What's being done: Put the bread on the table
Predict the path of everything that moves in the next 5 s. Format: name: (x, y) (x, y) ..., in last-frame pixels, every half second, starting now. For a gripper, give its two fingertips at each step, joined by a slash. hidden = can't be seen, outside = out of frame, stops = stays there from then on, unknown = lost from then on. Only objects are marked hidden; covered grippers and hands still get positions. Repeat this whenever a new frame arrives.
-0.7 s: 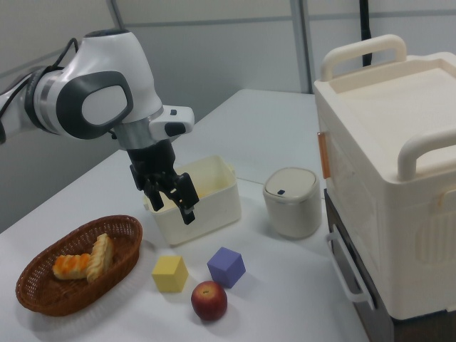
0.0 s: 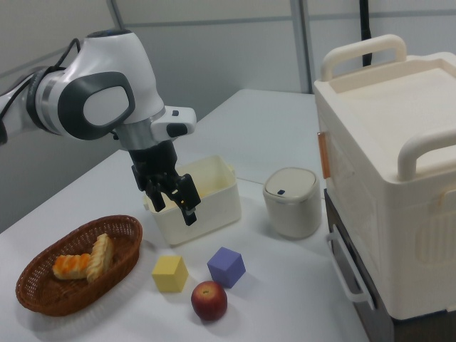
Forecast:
long braided bread: (100, 259) (100, 259) (100, 259) (100, 259) (99, 260) (97, 258) (96, 255) (148, 260) (199, 266) (230, 277) (238, 292)
gripper: (191, 223)/(163, 211) (170, 213)/(141, 204) (114, 202)/(83, 200) (110, 218)/(80, 217) (111, 248)/(82, 248) (114, 257)/(95, 257) (103, 246)/(95, 246) (129, 221)/(120, 221) (211, 241)/(199, 240) (242, 243)/(205, 240) (223, 225)/(193, 214)

